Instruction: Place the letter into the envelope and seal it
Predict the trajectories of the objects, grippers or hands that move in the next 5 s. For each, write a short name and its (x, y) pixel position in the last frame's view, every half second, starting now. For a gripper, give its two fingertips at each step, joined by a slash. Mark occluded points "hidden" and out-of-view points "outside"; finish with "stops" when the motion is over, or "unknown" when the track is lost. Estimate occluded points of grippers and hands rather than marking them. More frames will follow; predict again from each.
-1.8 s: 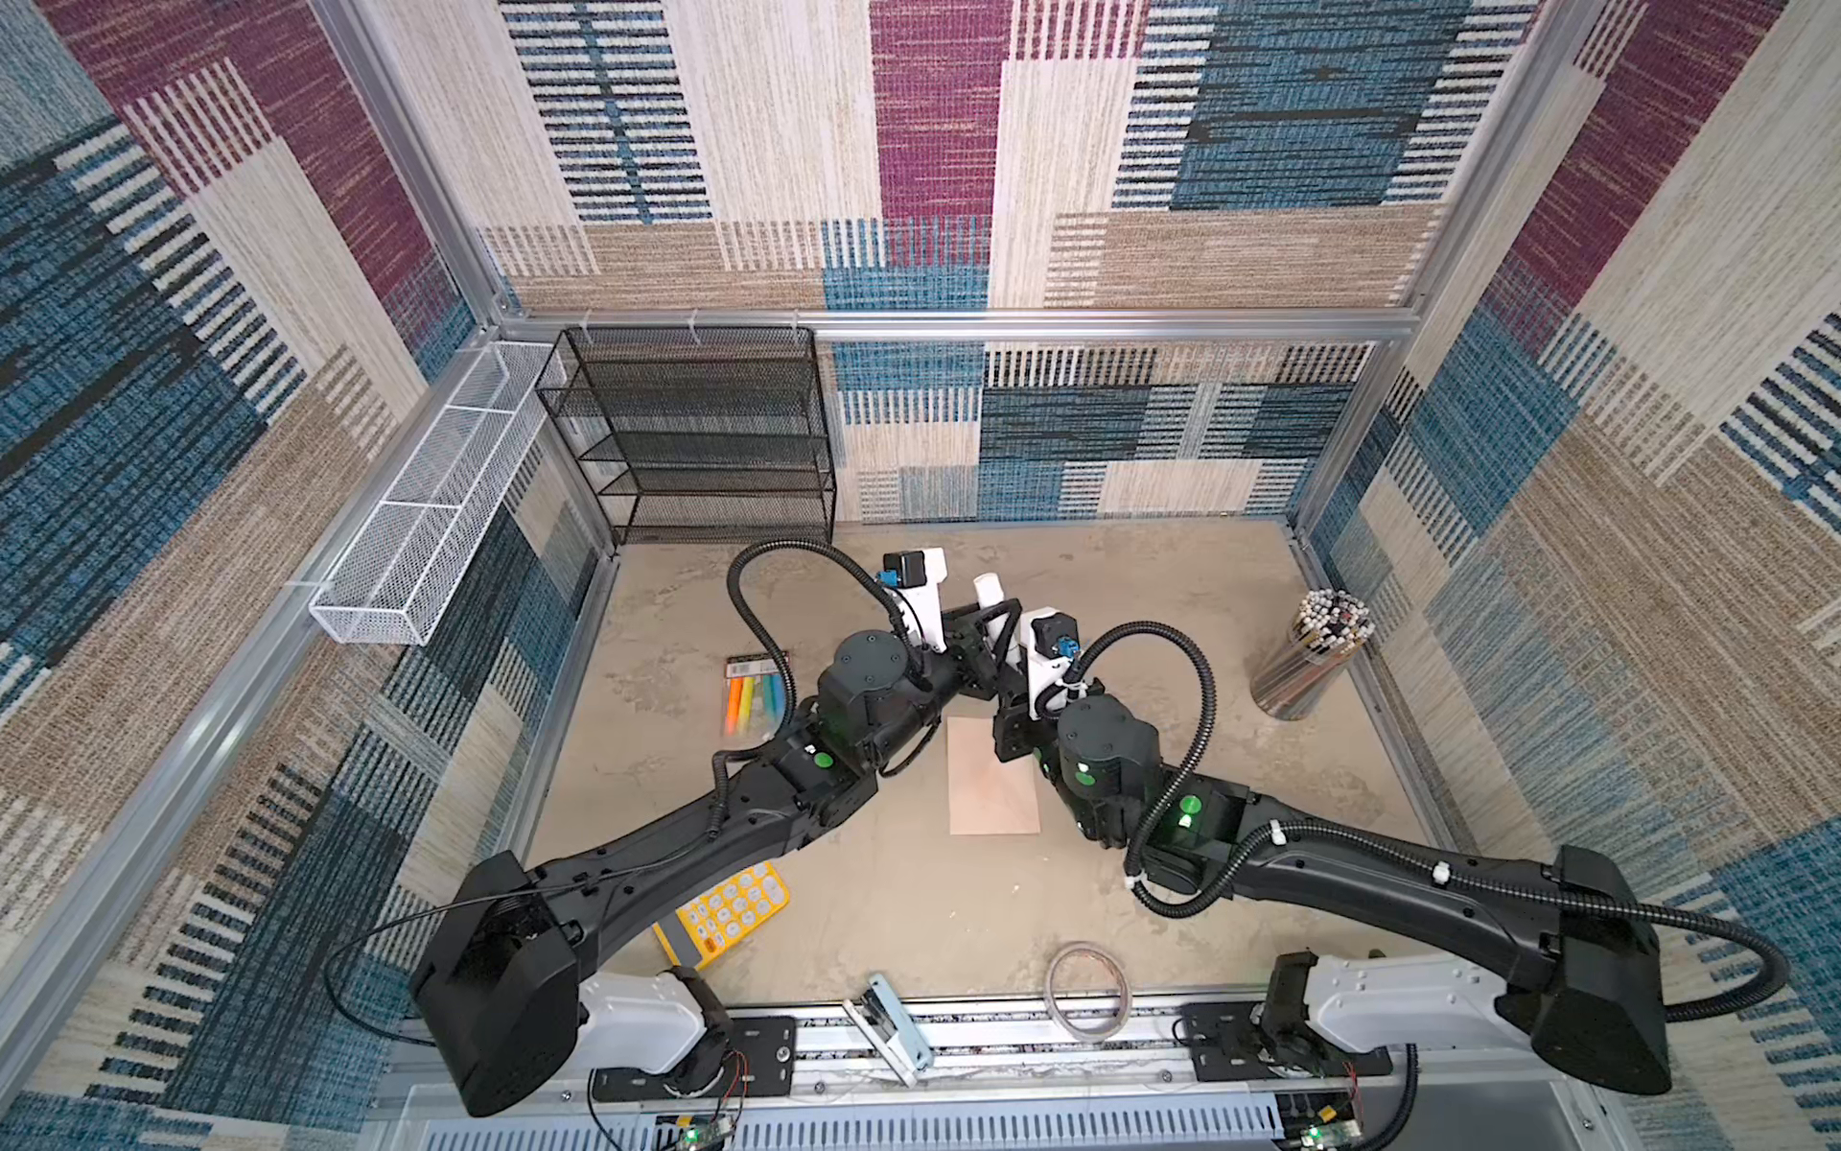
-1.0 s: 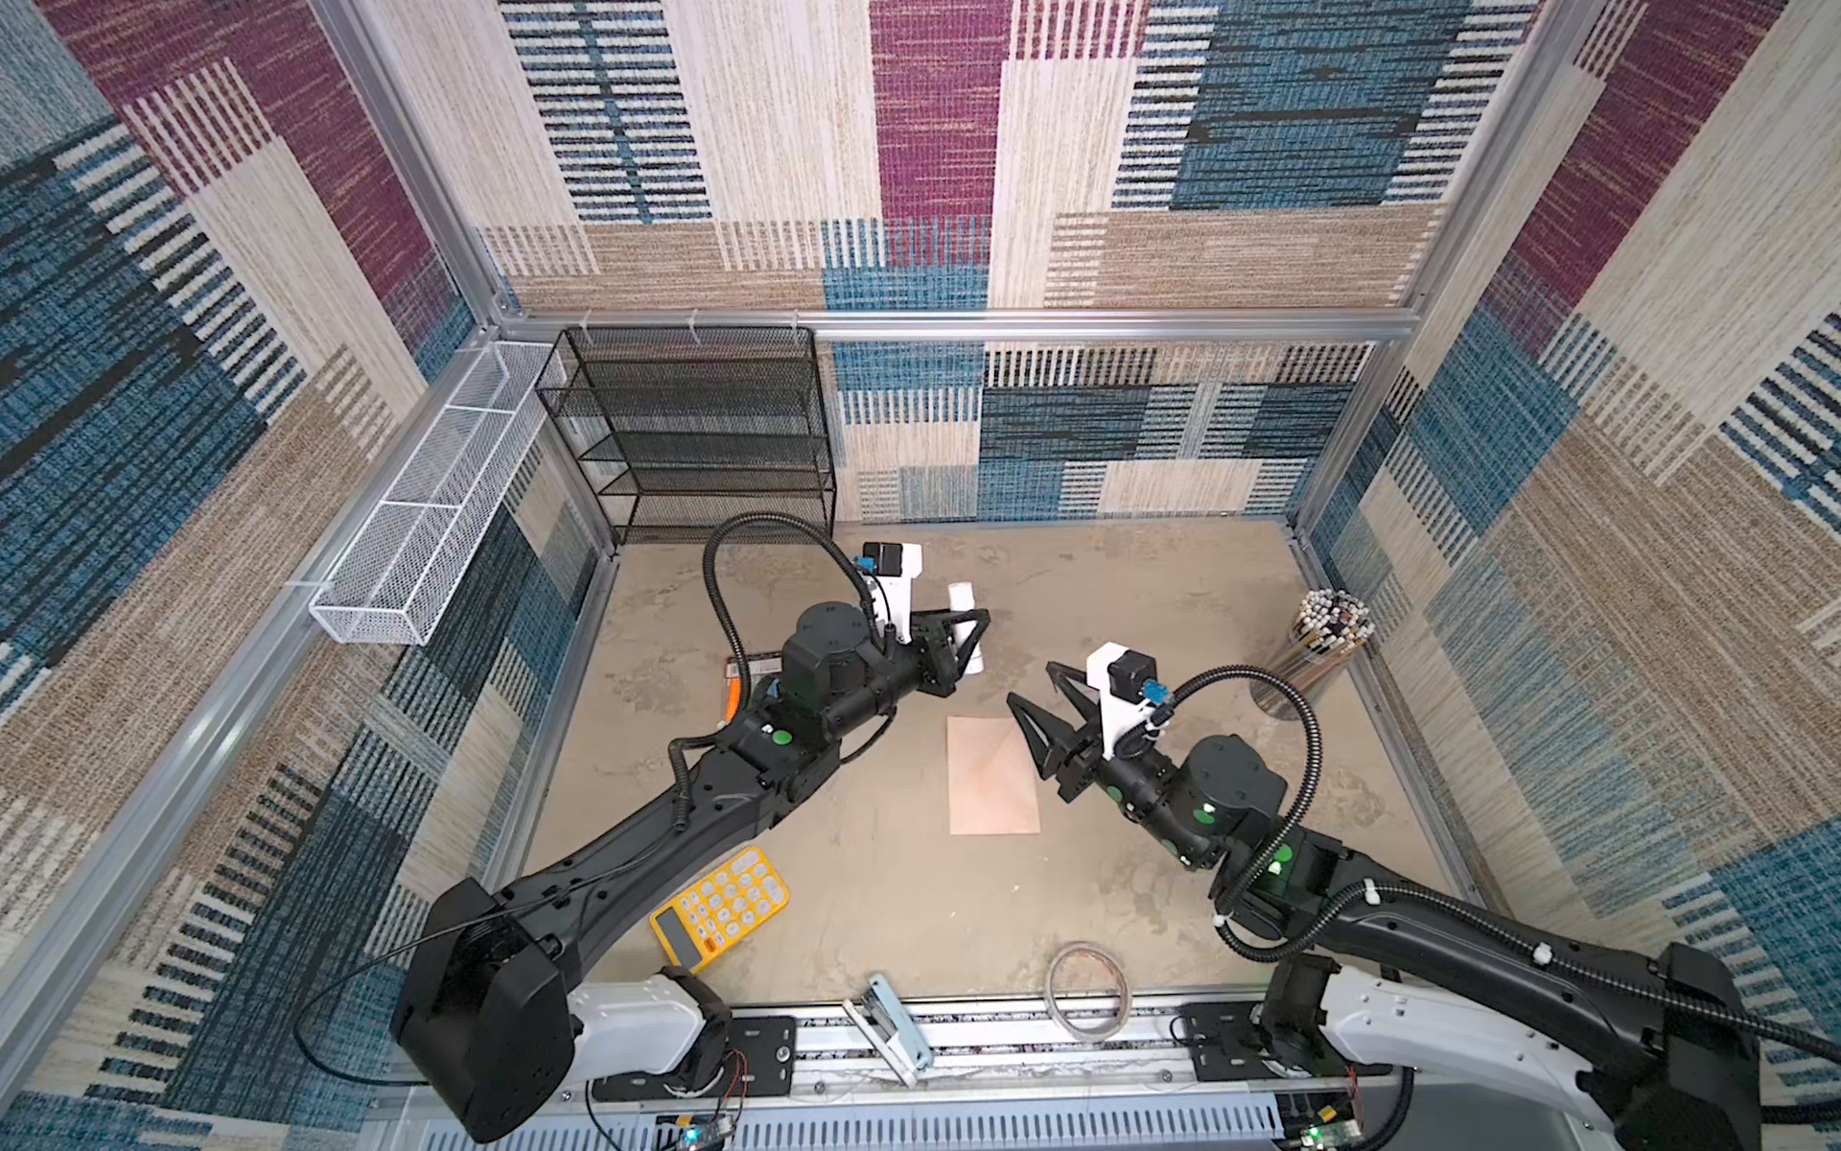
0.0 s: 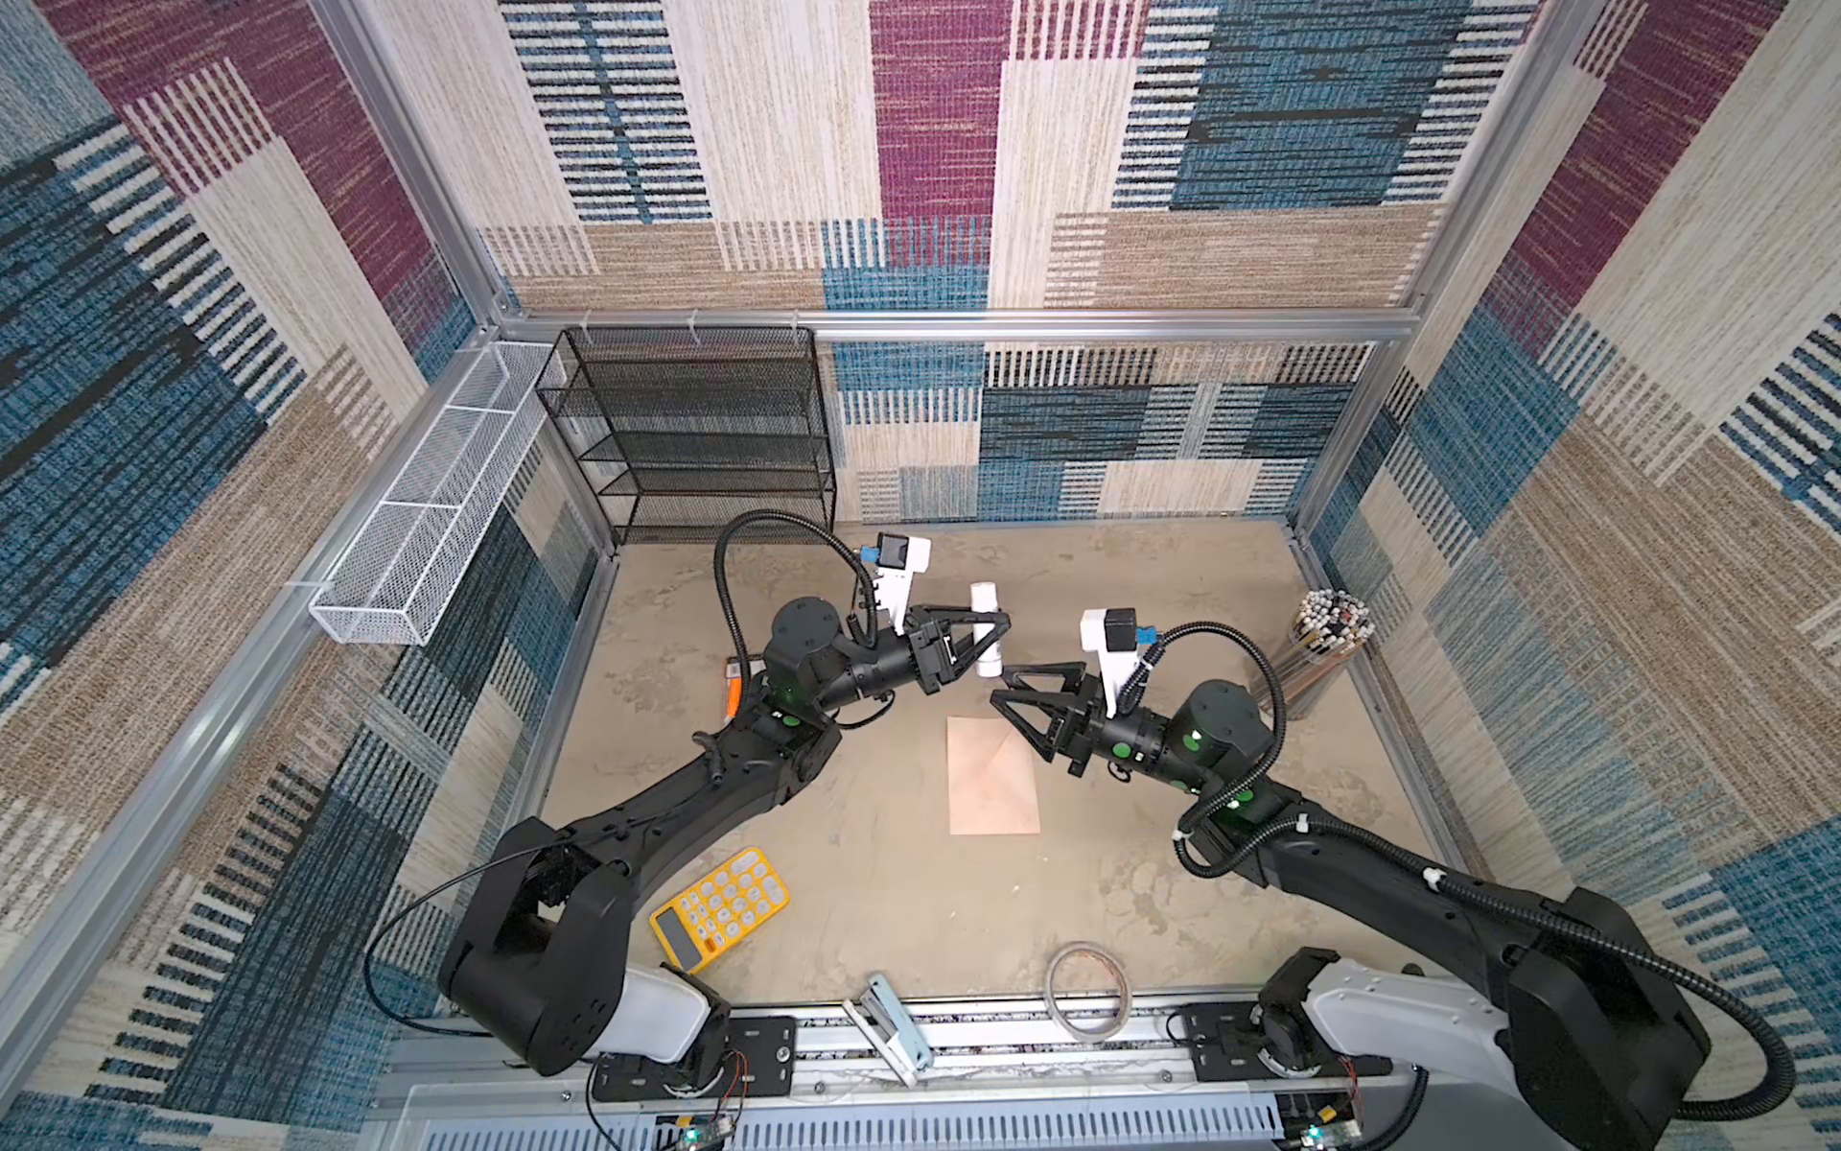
robot's right gripper: (993, 696)/(1003, 674) (984, 687)/(993, 668) (985, 677)/(990, 668) (980, 659)/(990, 652) (976, 650)/(995, 646) (970, 680)/(1012, 662) (1002, 685)/(1026, 660) (981, 697)/(991, 673) (979, 686)/(985, 670) (983, 677)/(989, 666) (976, 649)/(991, 640)

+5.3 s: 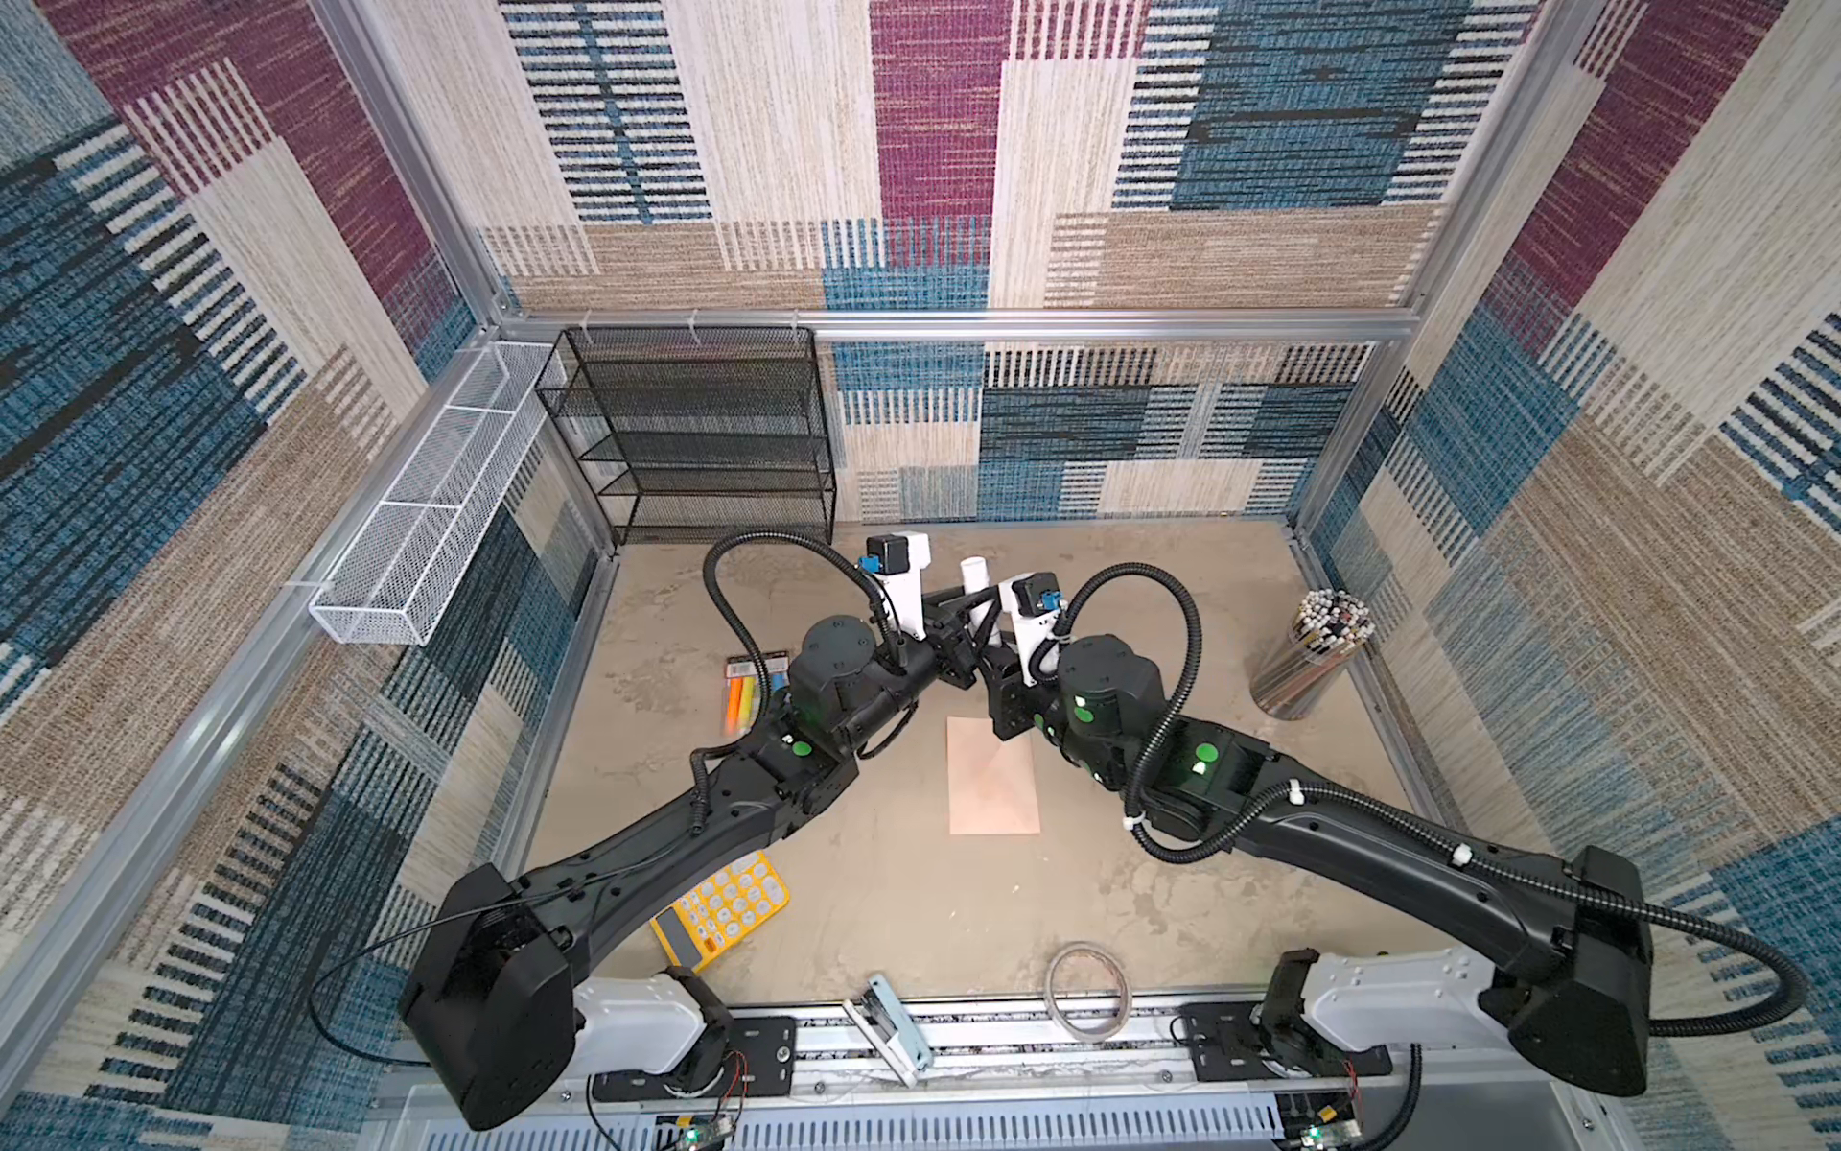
white glue stick: (984, 601) (964, 603) (960, 609) (980, 619) (986, 619) (994, 616) (1001, 611) (1001, 616) (987, 642) (972, 679) (972, 705)
robot's left gripper: (993, 595)/(1007, 599) (958, 590)/(970, 593) (988, 602)/(995, 606) (1000, 606)/(1004, 611) (1004, 608)/(1007, 613) (1011, 609)/(1015, 614) (1020, 603)/(1031, 609) (1016, 609)/(1028, 613) (1000, 626)/(1011, 631) (987, 666)/(997, 673) (985, 692)/(995, 699)
robot's right gripper: (976, 641)/(995, 633) (970, 670)/(1008, 646) (980, 684)/(998, 655) (973, 688)/(984, 660) (978, 675)/(984, 660) (983, 669)/(988, 659) (990, 655)/(1002, 648) (986, 662)/(1004, 655) (977, 704)/(1022, 670) (1077, 609)/(1125, 602) (1083, 631)/(1130, 641)

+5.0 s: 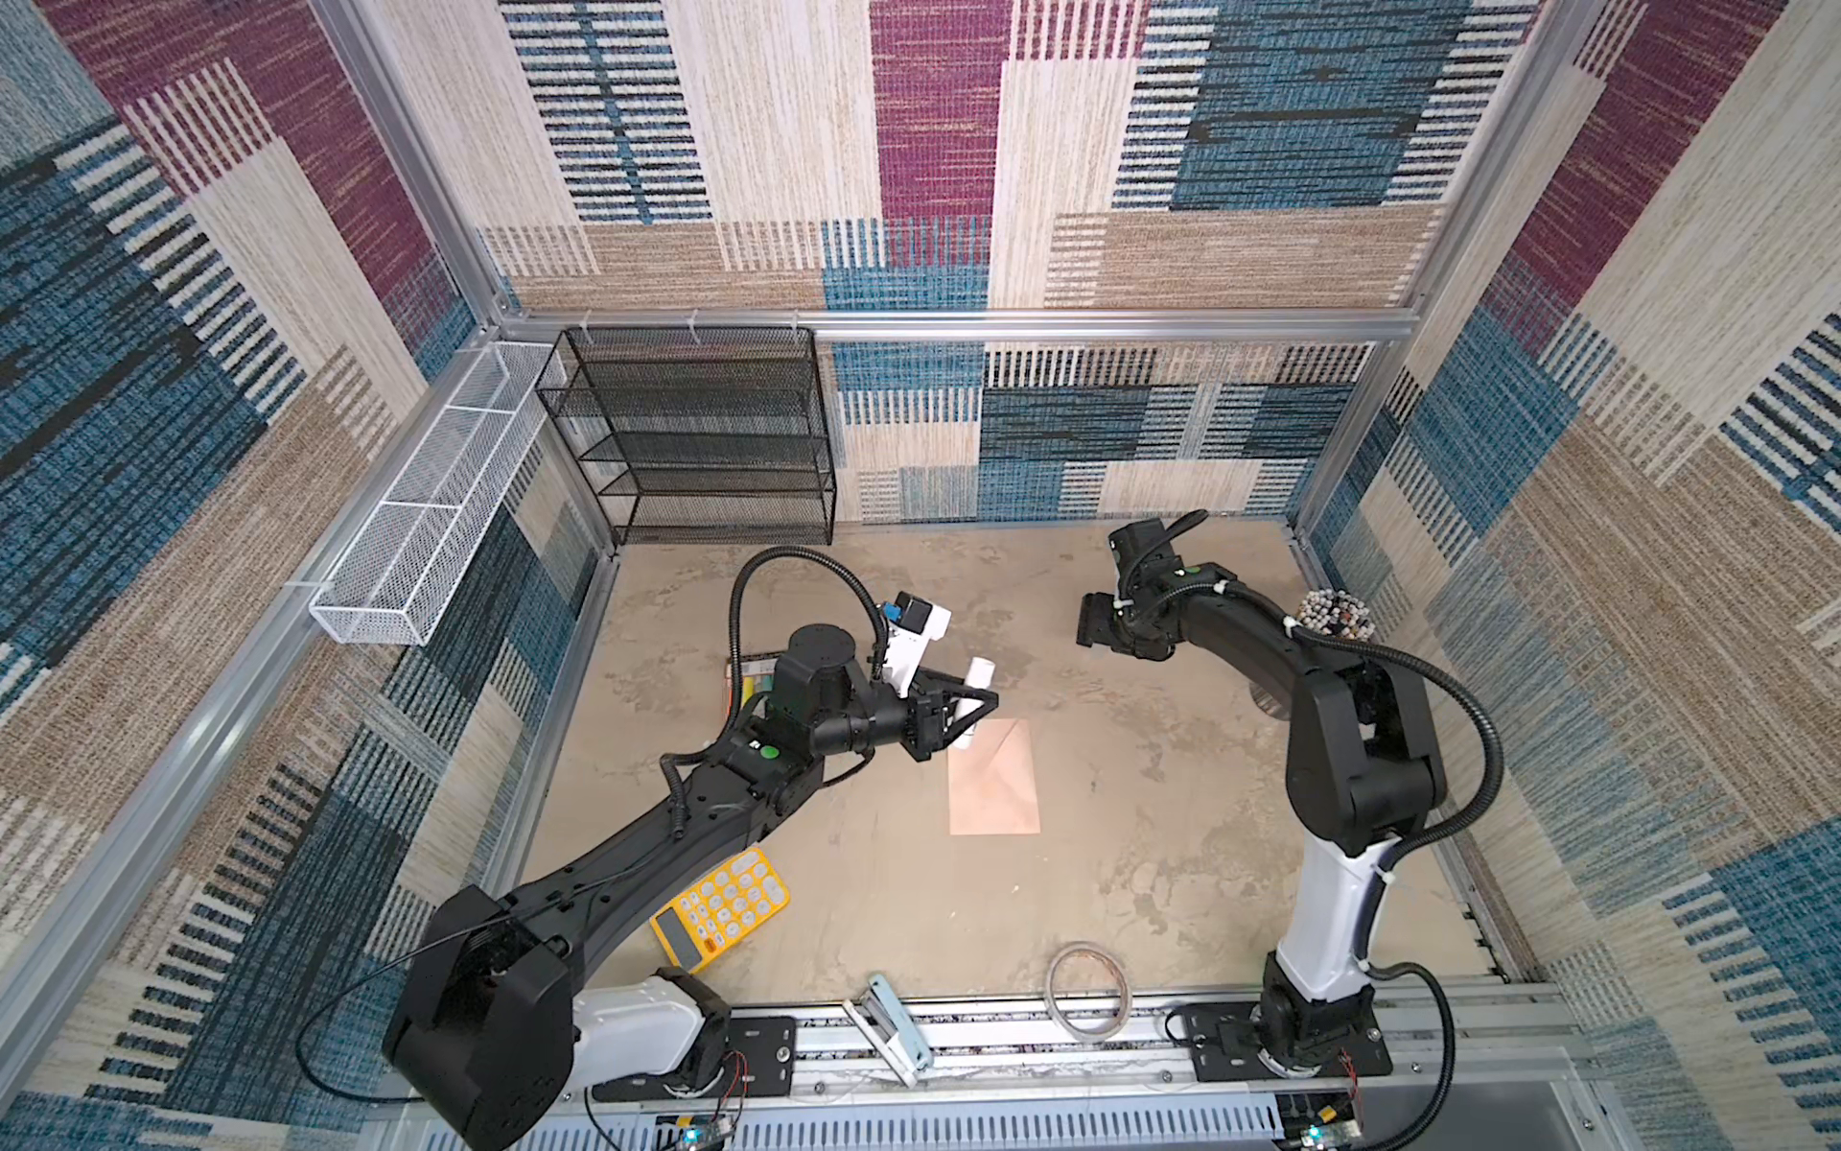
white glue stick: (972, 705) (972, 714) (972, 719) (967, 715) (958, 721) (949, 725) stops
translucent glue cap: (1087, 673) (1087, 673) (1087, 673) (1087, 673) hidden (1108, 725) (1110, 732) (1113, 742) stops
robot's left gripper: (985, 692)/(995, 699) (988, 702)/(997, 709) (985, 706)/(994, 712) (982, 702)/(991, 710) (973, 707)/(981, 715) (962, 715)/(971, 723) stops
robot's right gripper: (1083, 631)/(1130, 641) (1077, 628)/(1119, 640) (1080, 642)/(1111, 651) (1084, 647)/(1105, 652) (1089, 682)/(1112, 684) (1065, 641)/(1107, 659) (1093, 668)/(1130, 711) (1105, 712)/(1129, 758) (1109, 729)/(1126, 768) (1112, 739)/(1125, 767) (1118, 740)/(1127, 759)

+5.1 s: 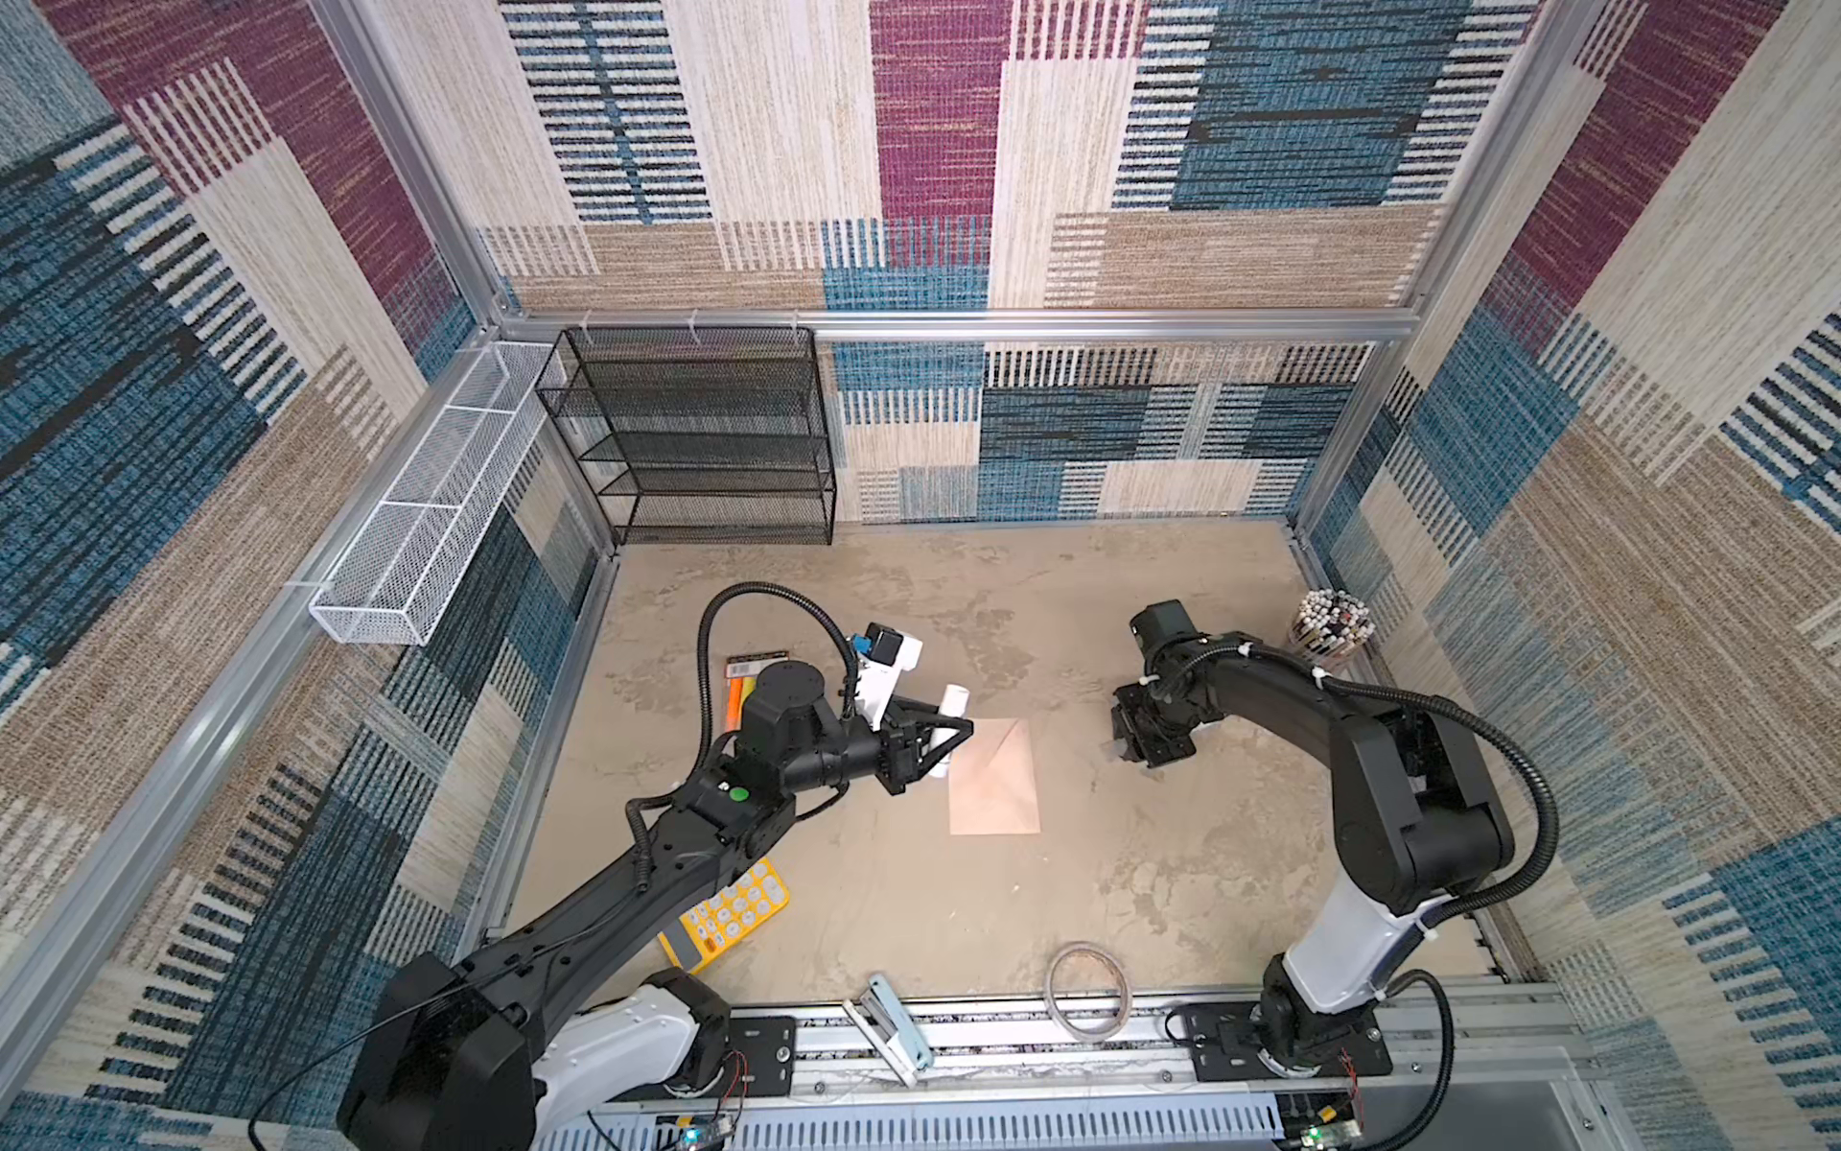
white glue stick: (946, 731) (946, 731) (946, 731) (991, 718) (1035, 704) (1064, 694) (1070, 690) stops
translucent glue cap: (1119, 751) (1119, 754) (1119, 754) (1115, 700) (1110, 645) (1105, 615) (1098, 620) (1094, 626) stops
robot's left gripper: (961, 719)/(970, 727) (961, 719)/(971, 727) (961, 719)/(971, 727) (984, 720)/(994, 728) (1053, 713)/(1063, 721) (1083, 688)/(1093, 697) (1087, 680)/(1097, 688) stops
robot's right gripper: (1119, 739)/(1127, 758) (1115, 747)/(1126, 767) (1115, 744)/(1123, 760) (1102, 668)/(1112, 683) (1105, 609)/(1116, 621) (1097, 606)/(1108, 616) (1094, 614)/(1106, 623) stops

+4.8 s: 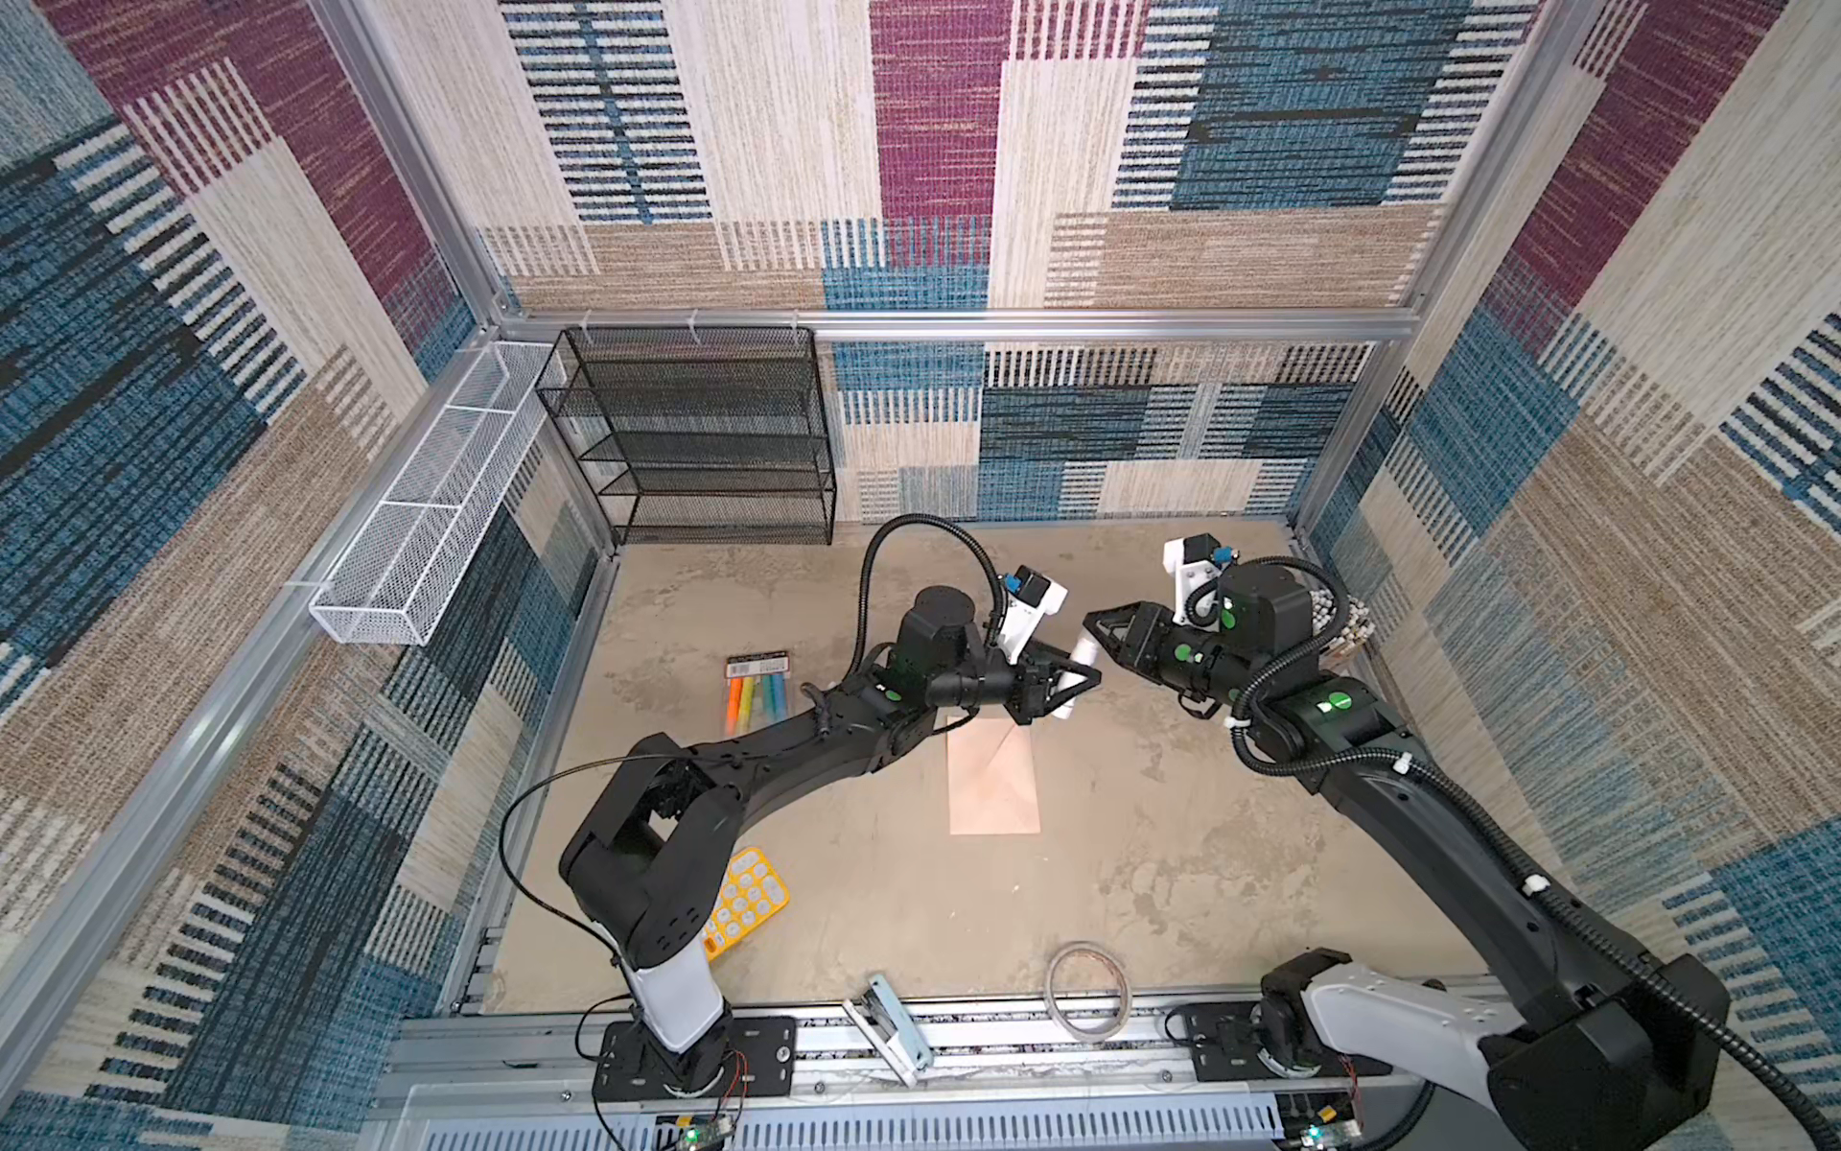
white glue stick: (1076, 679) (1070, 679) (1063, 679) (1056, 679) (1049, 681) (1043, 685) (1037, 688) (1027, 689) (1017, 690) (967, 714) (898, 759)
translucent glue cap: (1090, 633) (1085, 642) (1076, 644) (1068, 646) (1061, 650) (1055, 653) (1048, 656) (1039, 657) (1030, 659) (981, 680) (912, 719)
robot's left gripper: (1090, 668)/(1099, 677) (1088, 668)/(1097, 676) (1077, 659)/(1086, 667) (1071, 662)/(1080, 671) (1057, 675)/(1066, 685) (1055, 676)/(1064, 687) (1053, 674)/(1062, 686) (1050, 666)/(1059, 677) (1043, 663)/(1052, 674) (976, 701)/(989, 710) (895, 747)/(911, 750)
robot's right gripper: (1084, 621)/(1096, 628) (1077, 626)/(1090, 631) (1067, 628)/(1081, 631) (1058, 618)/(1088, 622) (1064, 595)/(1081, 596) (1052, 623)/(1053, 623) (1044, 631)/(1045, 631) (1034, 632)/(1035, 632) (1043, 610)/(1065, 605) (1076, 614)/(1107, 609) (1060, 662)/(1087, 654)

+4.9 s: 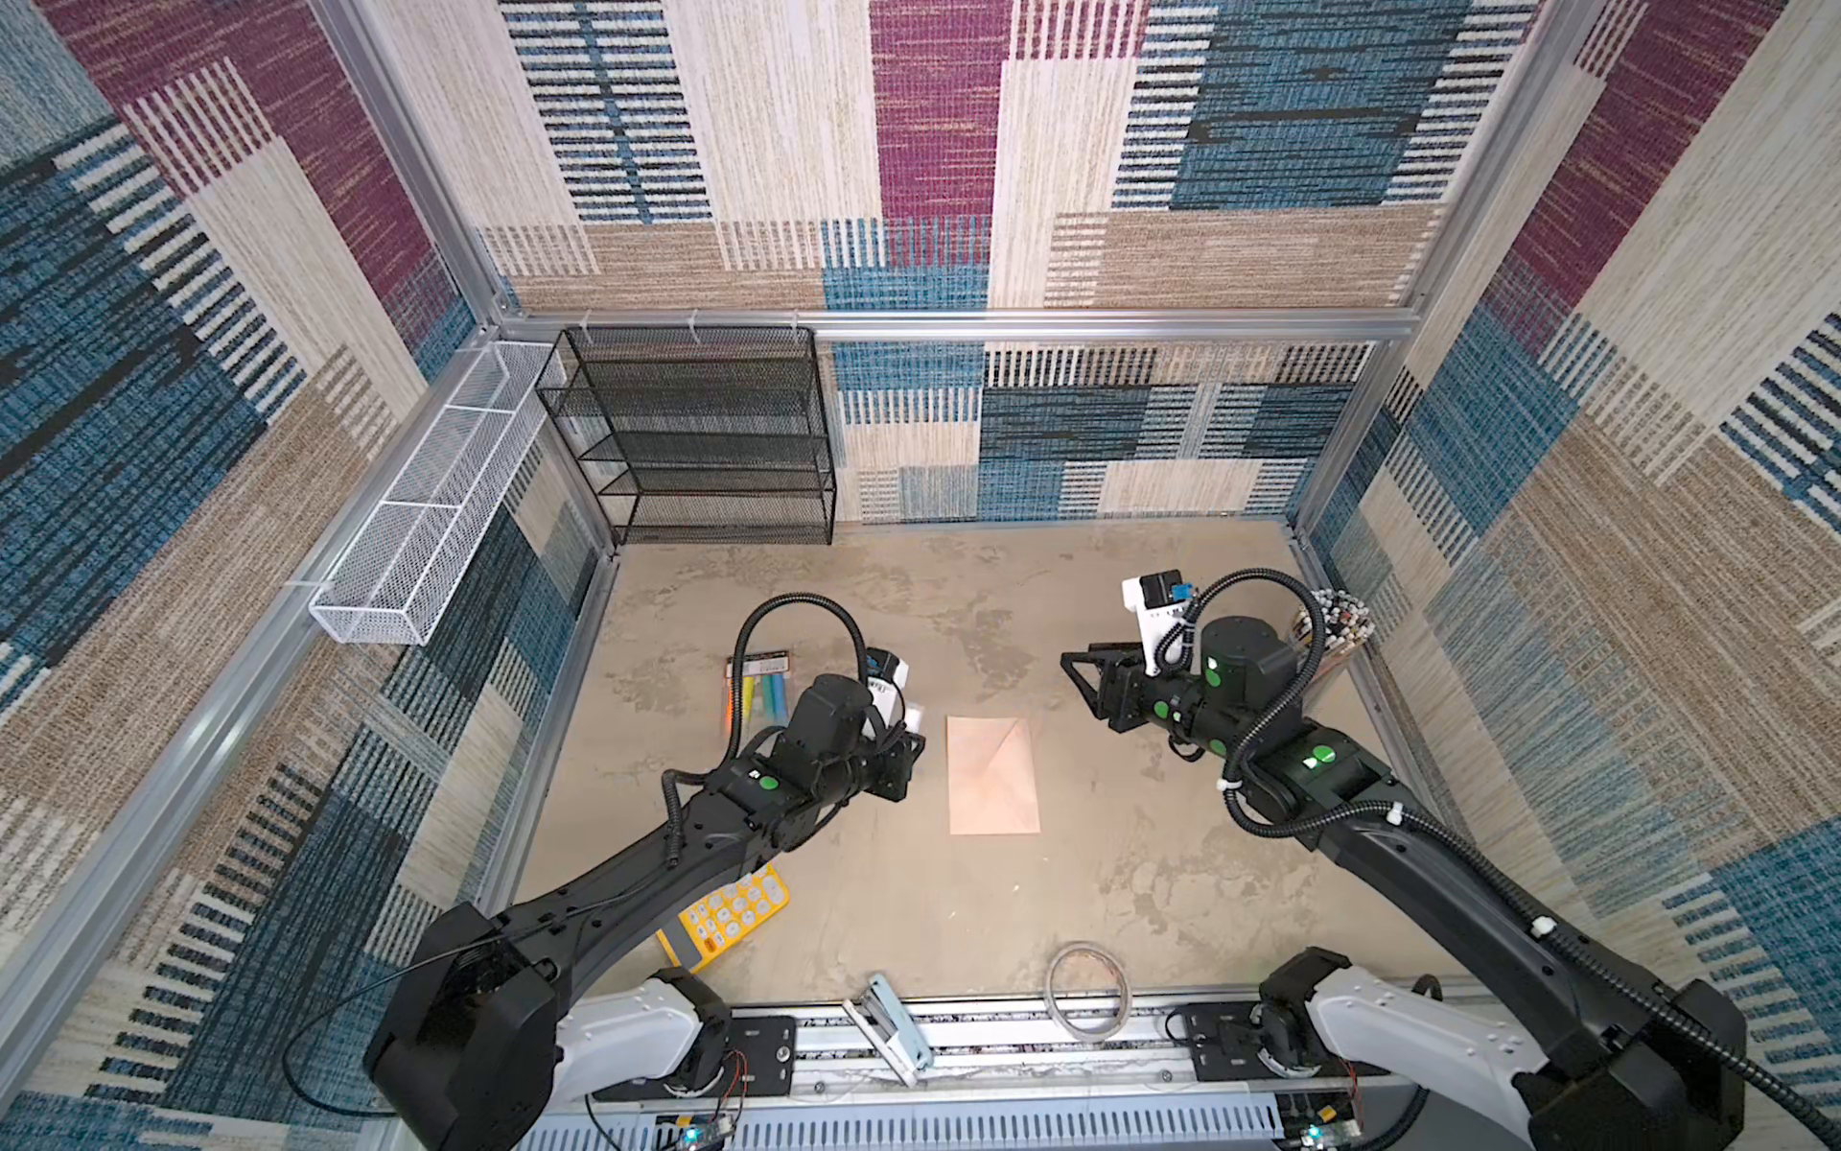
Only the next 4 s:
white glue stick: (900, 751) (889, 788) stops
translucent glue cap: (912, 719) hidden hidden hidden hidden (892, 771) stops
robot's left gripper: (906, 738)/(922, 742) (889, 788)/(905, 788) (882, 796)/(911, 796) (884, 777)/(926, 777) (865, 696)/(920, 695) (723, 724)/(783, 709) (664, 750)/(725, 730) (669, 724)/(729, 710) (678, 696)/(750, 685)
robot's right gripper: (1063, 659)/(1090, 651) (1055, 673)/(1080, 665) (1056, 674)/(1082, 666) (1068, 660)/(1100, 649) (1133, 642)/(1180, 633) (1186, 660)/(1239, 660) (1197, 675)/(1258, 679) stops

